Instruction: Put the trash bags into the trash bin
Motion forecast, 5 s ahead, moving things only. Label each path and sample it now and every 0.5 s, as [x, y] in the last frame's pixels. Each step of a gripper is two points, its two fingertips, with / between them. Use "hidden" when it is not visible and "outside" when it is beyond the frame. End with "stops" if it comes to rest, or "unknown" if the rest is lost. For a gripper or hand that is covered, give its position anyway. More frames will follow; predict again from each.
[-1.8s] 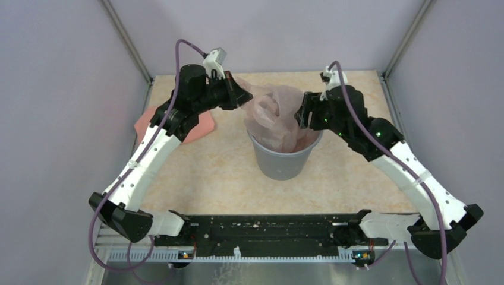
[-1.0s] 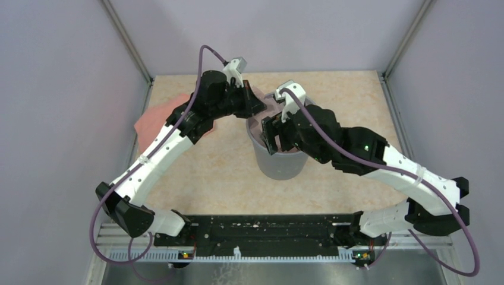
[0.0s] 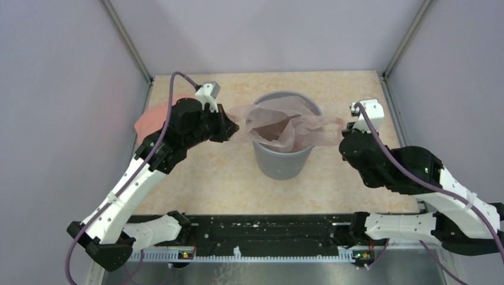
robot's left gripper: [238, 126]/[238, 126] [240, 139]/[240, 139] [241, 140]/[241, 140] [241, 140]/[241, 140] [241, 140]/[241, 140] [241, 138]/[241, 138] [240, 137]/[240, 137] [239, 139]/[239, 139] [237, 139]/[243, 139] [227, 136]/[241, 138] [222, 129]/[241, 134]
robot's right gripper: [347, 136]/[347, 136] [330, 139]/[345, 136] [293, 116]/[308, 108] [284, 119]/[297, 112] [295, 120]/[307, 112] [299, 120]/[299, 120] [304, 161]/[304, 161] [324, 169]/[324, 169] [322, 162]/[334, 159] [323, 149]/[347, 143] [307, 126]/[330, 116]

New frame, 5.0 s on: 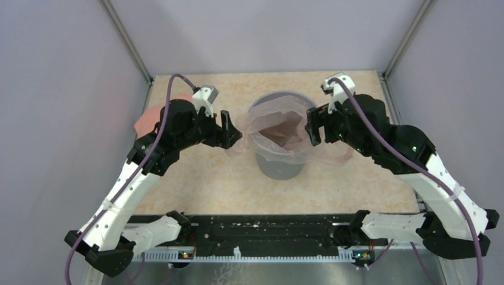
translucent pink trash bag: [286, 132] [285, 133] [285, 133] [284, 131] [281, 127] [283, 124] stops
robot's left gripper: [223, 128]/[242, 134] [234, 124]/[248, 129] [243, 123]/[245, 124] [243, 119]/[243, 119] [245, 106]/[245, 106] [245, 100]/[245, 100] [246, 108]/[246, 108] [245, 114]/[245, 114] stops
robot's right gripper: [306, 125]/[329, 116] [305, 116]/[314, 111] [302, 116]/[315, 109] [309, 115]/[310, 115] [313, 94]/[313, 94] [311, 88]/[311, 88] [310, 91]/[310, 91] [313, 86]/[336, 85] [321, 108]/[341, 107] [312, 115]/[332, 112] [330, 123]/[331, 123]

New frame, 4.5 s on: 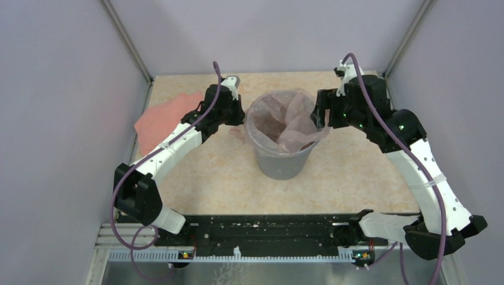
robot's left gripper: [245, 115]/[245, 115] [245, 117]/[245, 117] [247, 120]/[247, 120] [248, 121]/[248, 121] [246, 123]/[246, 123] [243, 129]/[244, 129] [233, 125]/[243, 124] [231, 142]/[243, 139] [240, 150]/[249, 145] [245, 151]/[245, 151] [241, 155]/[241, 155]
robot's right gripper: [312, 115]/[331, 113] [331, 125]/[332, 125] [335, 141]/[335, 141] [327, 140]/[327, 140] [316, 149]/[316, 149] [317, 152]/[317, 152] [318, 150]/[321, 150] [320, 141]/[331, 144] [316, 138]/[320, 139] [319, 142]/[319, 142] [321, 147]/[322, 147]

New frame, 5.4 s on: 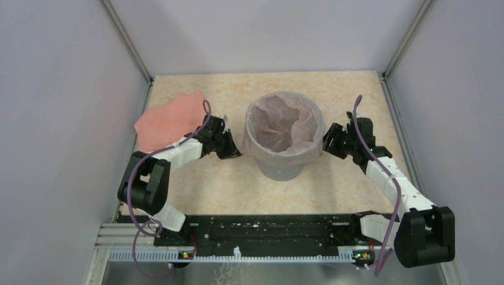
translucent pink trash bag: [283, 129] [282, 130] [281, 130] [284, 132] [284, 135] [284, 135] [284, 135] [284, 135] [285, 135] [288, 135] [297, 135]
grey trash bin: [284, 135] [282, 135] [281, 135] [281, 135] [281, 135] [282, 135] [283, 134] [283, 134] [283, 134] [288, 134] [295, 134]
robot's left gripper: [240, 154]/[240, 154] [240, 154]/[240, 154] [240, 155]/[240, 155] [238, 157]/[238, 157] [232, 154]/[232, 154] [232, 152]/[232, 152] [231, 152]/[231, 152] [223, 149]/[231, 146] [227, 144]/[236, 141] [249, 147]/[255, 146] [263, 160]/[268, 159]
robot's right gripper: [317, 144]/[326, 148] [311, 152]/[319, 158] [311, 155]/[311, 155] [330, 157]/[330, 157] [341, 155]/[341, 155] [345, 152]/[345, 152] [344, 153]/[344, 153] [339, 145]/[357, 151] [338, 113]/[363, 120] [291, 109]/[318, 107] [284, 128]/[309, 124]

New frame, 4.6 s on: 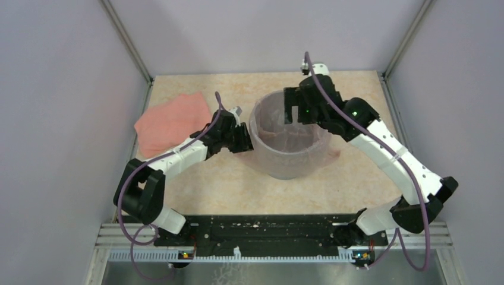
translucent pink trash bag: [289, 135] [299, 135] [300, 135] [300, 136] [299, 136] [299, 135] [299, 133] [302, 130] [303, 128] [304, 125] [303, 123]
grey trash bin: [288, 134] [297, 134] [298, 134] [298, 134] [298, 135] [298, 135] [298, 135] [299, 134] [301, 133] [303, 131] [301, 128]
robot's left gripper: [251, 148]/[257, 147] [262, 160]/[268, 159] [258, 158]/[263, 157] [254, 156]/[258, 156] [254, 156]/[258, 156] [254, 155]/[259, 155] [255, 154]/[259, 154] [255, 152]/[260, 152] stops
robot's right gripper: [286, 112]/[313, 110] [286, 131]/[311, 127] [289, 141]/[312, 137] [289, 144]/[312, 139] [290, 146]/[313, 142] stops

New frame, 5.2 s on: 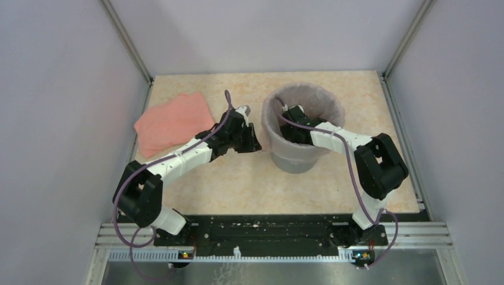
robot's left gripper: [256, 148]/[261, 147] [254, 148]/[260, 148] [251, 145]/[259, 145] [252, 142]/[260, 143] [254, 142]/[261, 142] [259, 145]/[266, 146] [262, 147]/[269, 148] [261, 144]/[268, 145] [257, 144]/[267, 145] [254, 140]/[264, 140] [241, 123]/[254, 123]
robot's right gripper: [290, 148]/[310, 143] [290, 150]/[310, 145] [289, 148]/[308, 143] [288, 147]/[308, 143] [289, 147]/[307, 143] [288, 145]/[306, 142] [286, 145]/[304, 142] [287, 134]/[306, 132] [289, 122]/[309, 120] [285, 120]/[305, 116] [322, 102]/[348, 104]

